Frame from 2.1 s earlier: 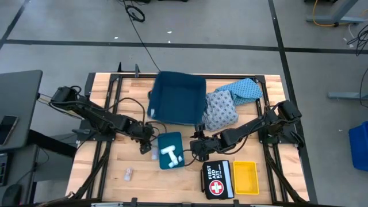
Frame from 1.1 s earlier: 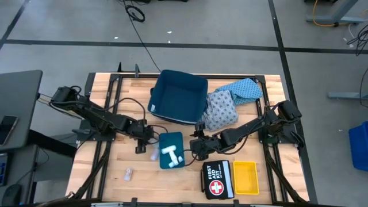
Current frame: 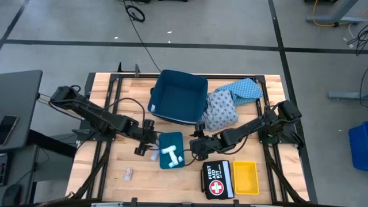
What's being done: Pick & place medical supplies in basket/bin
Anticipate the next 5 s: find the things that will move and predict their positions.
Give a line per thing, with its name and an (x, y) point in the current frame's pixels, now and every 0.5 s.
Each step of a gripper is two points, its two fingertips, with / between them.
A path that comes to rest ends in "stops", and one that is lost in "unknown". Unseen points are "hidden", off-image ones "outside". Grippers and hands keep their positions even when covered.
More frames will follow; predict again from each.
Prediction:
clear-wrapped gauze roll: hidden hidden hidden hidden (154, 139) (162, 137) (170, 139) (173, 140) (174, 139) (174, 139) hidden
robot's left gripper: (156, 136)/(152, 146) (156, 137)/(153, 147) (156, 138)/(154, 143) (149, 137)/(149, 141) (152, 136)/(151, 139) (159, 133)/(158, 136) (164, 131)/(164, 132) (165, 133)/(165, 134) (166, 135)/(165, 139) (174, 137)/(171, 147) (175, 138)/(174, 147)
robot's right gripper: (191, 142)/(190, 135) (191, 142)/(190, 135) (190, 142)/(190, 135) (190, 142)/(190, 135) (188, 145)/(188, 138) (179, 144)/(178, 136) (175, 141)/(174, 130) (180, 147)/(178, 136) (181, 146)/(179, 137) (191, 141)/(189, 131) (193, 141)/(191, 132)

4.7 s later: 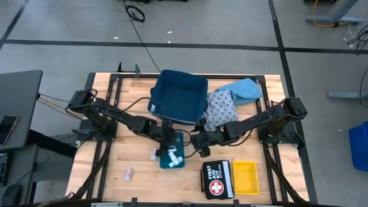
robot's left gripper: (175, 138)/(173, 148) (175, 136)/(174, 146) (174, 136)/(174, 145) (175, 137)/(175, 141) (176, 138)/(176, 140) (175, 139)/(175, 139) (175, 136)/(174, 141) (176, 135)/(174, 142) (177, 133)/(176, 139) (178, 133)/(177, 138) (176, 131)/(176, 135)

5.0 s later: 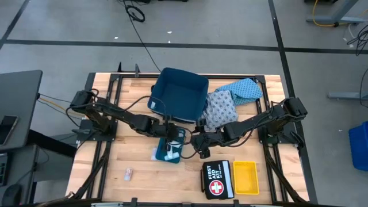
clear-wrapped gauze roll: (179, 135) (176, 131) (170, 127) (168, 128) (168, 127) (171, 126) (173, 126) (173, 127) (173, 127) (173, 129) (176, 132)
robot's left gripper: (176, 131)/(176, 135) (175, 129)/(174, 134) (167, 122)/(167, 127) (164, 124)/(164, 129) (167, 124)/(168, 129) (172, 123)/(172, 128) (173, 124)/(173, 129) (173, 124)/(173, 129) (173, 124)/(173, 129) (173, 126)/(173, 132) (172, 125)/(171, 133)
robot's right gripper: (192, 143)/(191, 133) (185, 146)/(184, 136) (181, 140)/(180, 129) (175, 141)/(174, 129) (176, 133)/(176, 122) (176, 133)/(176, 121) (176, 131)/(176, 121) (176, 131)/(175, 125) (176, 131)/(175, 125) (176, 132)/(175, 126) (177, 134)/(176, 128)

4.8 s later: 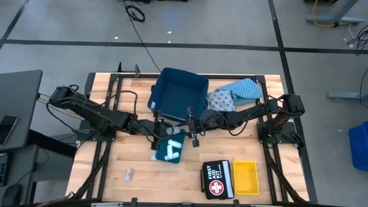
clear-wrapped gauze roll: (173, 131) (181, 134) (192, 137) (217, 145) hidden hidden hidden hidden hidden hidden (242, 178)
robot's left gripper: (172, 126)/(172, 134) (167, 121)/(167, 130) (165, 120)/(165, 129) (165, 119)/(164, 129) (165, 119)/(164, 129) (165, 120)/(164, 129) (164, 120)/(164, 129) (164, 120)/(164, 129) (164, 120)/(164, 130) (164, 121)/(163, 130) (160, 121)/(160, 129)
robot's right gripper: (176, 133)/(176, 128) (179, 136)/(178, 130) (195, 140)/(194, 134) (218, 149)/(218, 143) (233, 158)/(233, 153) (243, 170)/(243, 164) (244, 178)/(244, 172) (243, 180)/(243, 174) (241, 180)/(242, 170) (241, 176)/(242, 168) (222, 163)/(222, 155)

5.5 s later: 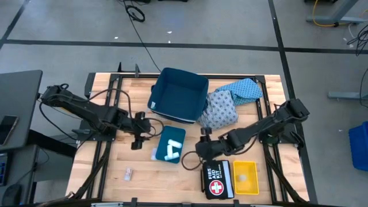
pale lavender wrapped bandage roll: (154, 154) (154, 154) (154, 154) (154, 154) (154, 154) (154, 155) (154, 156) (153, 155) (153, 154) (157, 144) (162, 133)
robot's left gripper: (150, 131)/(150, 139) (150, 139)/(148, 148) (151, 139)/(149, 148) (155, 142)/(149, 148) (157, 148)/(151, 153) (159, 152)/(152, 155) (158, 153)/(152, 156) (158, 152)/(154, 154) (156, 151)/(153, 154) (158, 142)/(157, 146) (162, 129)/(161, 133)
robot's right gripper: (198, 151)/(197, 143) (186, 147)/(184, 137) (183, 150)/(181, 138) (185, 151)/(183, 140) (186, 151)/(183, 140) (186, 151)/(183, 140) (186, 151)/(184, 140) (187, 152)/(185, 140) (187, 153)/(185, 141) (183, 151)/(180, 141) (180, 145)/(177, 133)

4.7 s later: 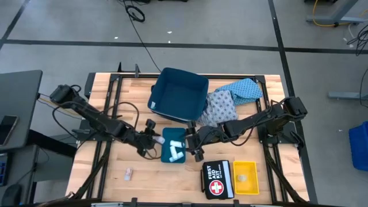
pale lavender wrapped bandage roll: (159, 139) (165, 128) (171, 122) (173, 120) (174, 120) stops
robot's left gripper: (160, 136)/(159, 140) (166, 125)/(166, 129) (172, 117)/(172, 122) (173, 115)/(173, 120) (173, 115)/(173, 119) stops
robot's right gripper: (180, 149)/(178, 138) (179, 140)/(177, 128) (179, 132)/(178, 120) (179, 127)/(179, 115) (180, 123)/(180, 112) (178, 125)/(178, 114) (178, 125)/(178, 115) (178, 124)/(178, 115) (178, 122)/(178, 115) stops

